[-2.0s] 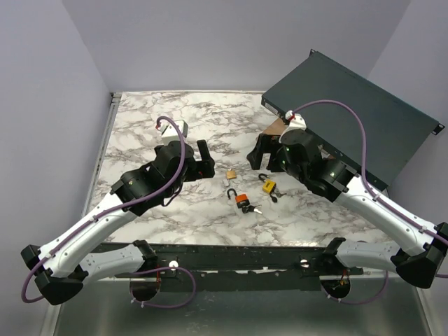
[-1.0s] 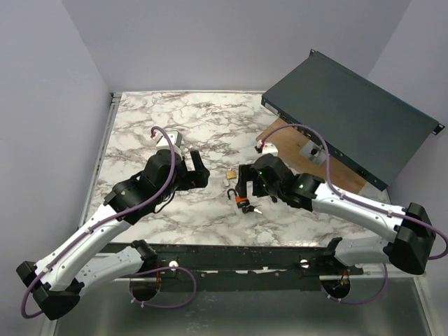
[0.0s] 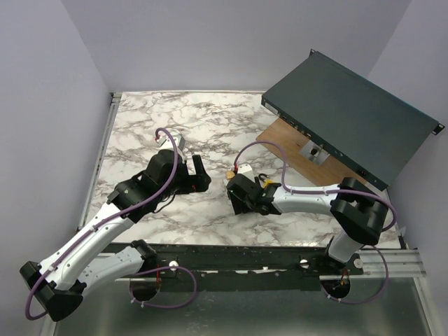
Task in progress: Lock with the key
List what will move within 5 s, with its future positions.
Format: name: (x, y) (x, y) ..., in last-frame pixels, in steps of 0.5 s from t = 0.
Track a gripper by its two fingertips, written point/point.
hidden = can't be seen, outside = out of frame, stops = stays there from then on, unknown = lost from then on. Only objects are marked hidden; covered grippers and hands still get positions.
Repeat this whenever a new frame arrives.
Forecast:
orange padlock: hidden hidden (238, 175) (239, 178) (242, 184) (242, 187) (235, 184) (234, 162) (231, 159) (231, 162) (234, 168)
black-headed keys: hidden hidden (246, 197) (255, 200) (262, 203) (260, 206) (242, 204) hidden (242, 181) hidden (260, 192)
robot's left gripper: (185, 180)/(210, 179) (187, 181)/(211, 179) (204, 180)/(226, 183) (221, 167)/(233, 179) (230, 179)/(233, 186) (232, 185)/(232, 186) (231, 178)/(231, 178) (223, 156)/(223, 156) (219, 153)/(219, 153) (219, 153)/(219, 153) (218, 153)/(220, 158)
robot's right gripper: (236, 205)/(252, 199) (238, 201)/(245, 198) (237, 180)/(247, 176) (238, 186)/(245, 178) (241, 192)/(246, 183) (240, 193)/(246, 183) (235, 189)/(247, 167) (231, 176)/(237, 154) (232, 171)/(234, 153) (230, 165)/(230, 158) (233, 170)/(234, 164)

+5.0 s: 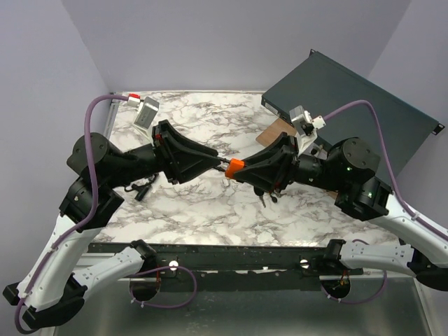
robot's left gripper: (218, 153)/(220, 159) (219, 164)/(221, 169) (223, 170)/(223, 170) (218, 169)/(218, 169) (217, 164)/(217, 164) (220, 163)/(220, 163) (223, 165)/(223, 165) (226, 170)/(226, 170) stops
robot's right gripper: (234, 170)/(235, 164) (238, 177)/(239, 171) (238, 178)/(239, 172) (239, 180)/(240, 166) (239, 178)/(240, 167) (240, 176)/(240, 170) (238, 177)/(238, 171) stops

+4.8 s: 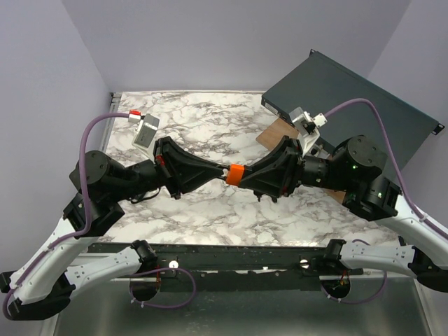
orange padlock: (234, 174) (234, 173) (230, 168) (227, 173) (214, 175) (214, 178) (215, 181) (217, 181) (220, 182) (211, 166) (207, 136)
black-headed keys: (258, 192) (258, 190) (253, 186) (247, 185) (234, 184) (235, 189) (237, 192) (239, 190) (244, 191) (247, 186) (227, 172)
robot's left gripper: (227, 172)/(227, 172) (228, 171)/(228, 171) (223, 164)/(223, 164) (219, 169)/(219, 169) (203, 170)/(203, 170) (204, 174)/(204, 174) (204, 175)/(204, 175) (205, 175)/(205, 175) (210, 174)/(210, 174) (199, 170)/(199, 170) (202, 129)/(202, 129)
robot's right gripper: (236, 179)/(236, 173) (235, 177)/(235, 171) (231, 172)/(232, 167) (226, 177)/(228, 161) (245, 193)/(243, 163) (233, 192)/(231, 172) (230, 188)/(229, 180) (231, 185)/(231, 184) (238, 185)/(238, 185) (249, 188)/(249, 187) (229, 170)/(229, 169)

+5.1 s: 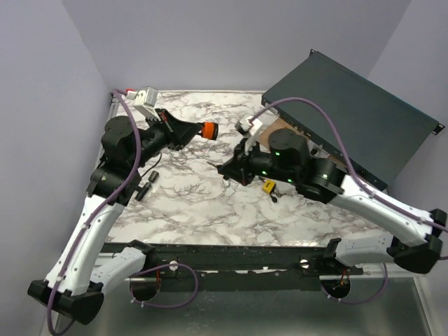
orange padlock: (207, 130) (194, 125) (196, 145) (196, 152) (196, 156) (196, 156) (196, 156) (196, 156) (196, 156) (196, 156) hidden
black-headed keys: (220, 169) (214, 129) (200, 125) (198, 133) (197, 137) hidden (191, 158) (192, 157) (192, 156) (192, 156) hidden
robot's left gripper: (200, 125)/(200, 125) (188, 120)/(188, 120) (191, 139)/(191, 139) (189, 151)/(192, 148) (175, 155)/(183, 143) (166, 151)/(176, 140) (167, 154)/(178, 144) (171, 158)/(182, 149) (173, 161)/(185, 153) (174, 162)/(186, 154) (183, 166)/(194, 159)
robot's right gripper: (221, 166)/(221, 166) (213, 130)/(213, 130) (200, 128)/(201, 128) (197, 136)/(197, 136) (193, 144)/(193, 144) (188, 151)/(188, 151) (185, 154)/(200, 149) (218, 165)/(234, 162) (224, 173)/(237, 170) (228, 174)/(238, 172) (229, 175)/(235, 173)

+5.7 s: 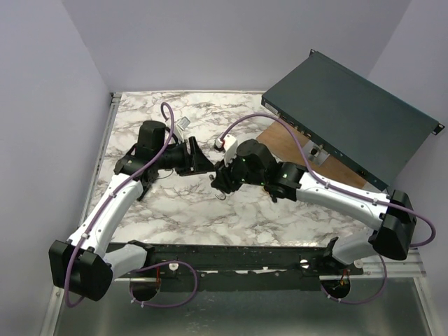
small brass padlock: (217, 188) (216, 188) (213, 188) (213, 188) hidden (203, 172) (202, 164) (201, 163) (199, 162) (198, 161) (198, 147)
robot's left gripper: (208, 170)/(216, 168) (212, 179)/(217, 176) (215, 181)/(218, 179) (218, 181)/(218, 181) (217, 178)/(217, 177) (205, 162)/(206, 162) (204, 155)/(204, 154) (202, 154)/(203, 153) (200, 154)/(200, 153) (199, 153)/(199, 152) (199, 139)/(199, 139)
robot's right gripper: (213, 183)/(218, 177) (210, 184)/(215, 177) (208, 184)/(212, 178) (208, 185)/(212, 178) (203, 187)/(217, 169) (212, 179)/(223, 161) (207, 183)/(214, 171) (210, 174)/(214, 169) (204, 165)/(213, 157) (198, 170)/(214, 156) (218, 135)/(235, 139)

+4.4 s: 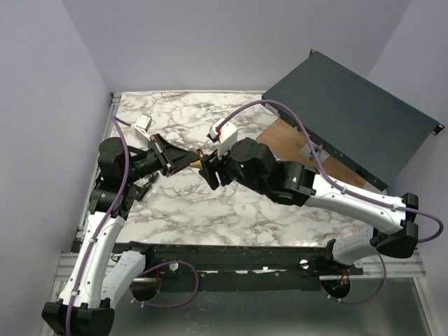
small brass padlock: (198, 164) (197, 148) (199, 141) (199, 138) (200, 136) (201, 136) (202, 139) (203, 141) stops
robot's left gripper: (199, 156)/(200, 155) (199, 139)/(199, 139) (198, 134)/(198, 134) (199, 131)/(199, 132) (199, 130)/(199, 130) (199, 130)/(199, 130) (201, 134)/(201, 134) (203, 139)/(202, 139) (204, 142)/(203, 141) (204, 140)/(204, 139) (204, 143)/(204, 143)
robot's right gripper: (200, 170)/(216, 156) (208, 148)/(227, 146) (212, 134)/(218, 148) (213, 130)/(214, 142) (208, 133)/(209, 139) (208, 135)/(208, 136) (211, 136)/(211, 136) (213, 137)/(213, 137) (215, 134)/(215, 134) (215, 135)/(215, 135) (212, 138)/(215, 139)

